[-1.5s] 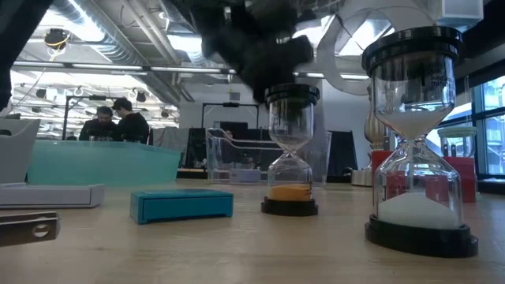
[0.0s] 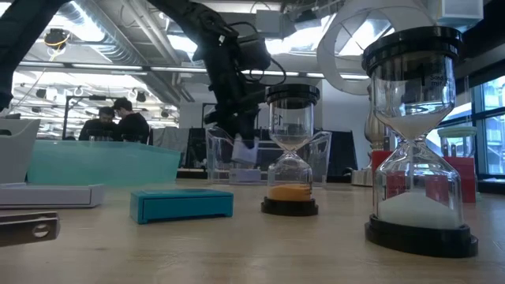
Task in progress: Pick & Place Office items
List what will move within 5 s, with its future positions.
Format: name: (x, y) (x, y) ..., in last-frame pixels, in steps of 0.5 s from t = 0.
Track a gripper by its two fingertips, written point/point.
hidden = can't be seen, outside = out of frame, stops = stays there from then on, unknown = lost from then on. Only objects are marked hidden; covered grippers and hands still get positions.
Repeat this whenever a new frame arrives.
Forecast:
small lavender box: (245, 150) (237, 160) (230, 167) stops
robot's left gripper: (244, 149)/(251, 148) (233, 152)/(240, 151) (231, 151)/(240, 151) (266, 98)/(276, 93) (213, 74)/(213, 59) (136, 58)/(121, 25) (62, 153)/(27, 153) (68, 196)/(42, 207) (74, 197)/(59, 202) (155, 42)/(156, 31) outside

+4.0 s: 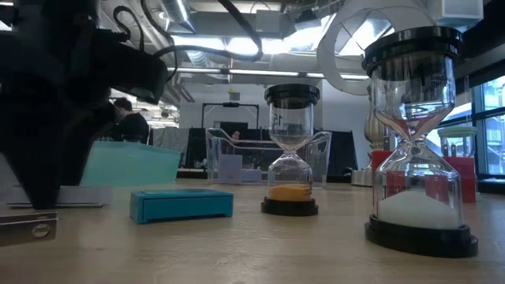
robot's left gripper: (74, 197)/(59, 202) (155, 42)/(156, 31) outside outside outside outside outside outside outside outside (50, 15)/outside

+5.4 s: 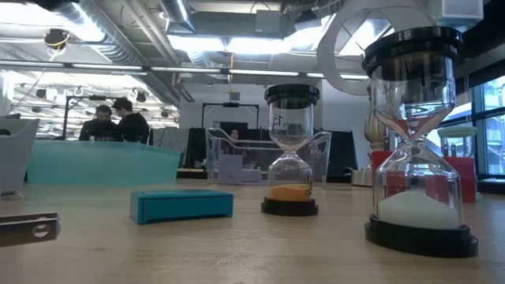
robot's left gripper: outside outside outside outside outside outside outside outside (84, 19)/outside (4, 25)/(4, 13) outside

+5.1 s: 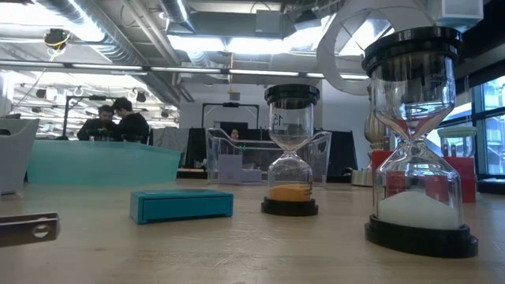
flat teal box: (181, 205) (181, 205) (181, 205) (181, 205) (181, 205) (181, 205) (181, 205) (181, 205) (182, 193) (183, 135) hidden
robot's left gripper: outside outside outside outside (54, 54)/(47, 35) (164, 80)/(173, 42) (215, 139)/(226, 124) (203, 177)/(218, 174) (186, 209)/(206, 214) (183, 186)/(191, 183) (137, 20)/outside

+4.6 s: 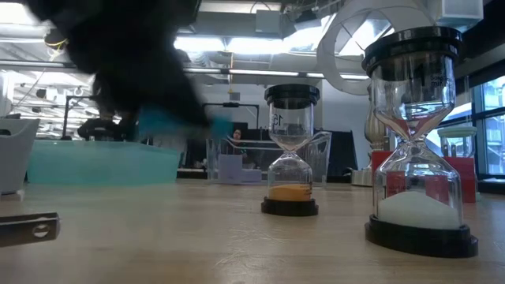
robot's left gripper: (194, 141)/(204, 130) (86, 24)/outside outside outside outside outside (4, 73)/outside (122, 10)/outside outside (290, 54)/(300, 17) (305, 68)/(317, 34)

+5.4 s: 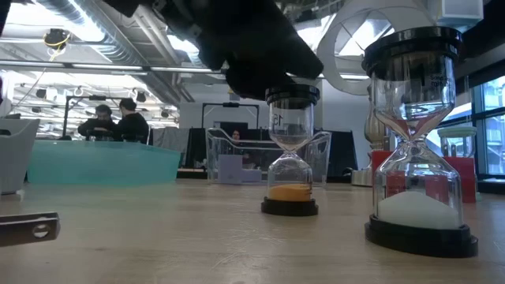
hourglass with orange sand: (290, 150) (290, 150) (276, 133) (214, 82) (131, 90) (93, 128) (84, 145) (81, 151) stops
robot's left gripper: (310, 101)/(317, 67) (307, 132)/(318, 110) (308, 119)/(317, 108) (223, 76)/(235, 67) (133, 70)/(148, 70) (93, 120)/(113, 122) (77, 133)/(103, 136) (91, 106)/(112, 111) (135, 60)/(152, 59) (147, 55)/(164, 51) (154, 45)/(170, 36)
robot's right gripper: outside outside outside outside outside outside outside outside outside outside/(331, 2) (391, 81)/(333, 90)

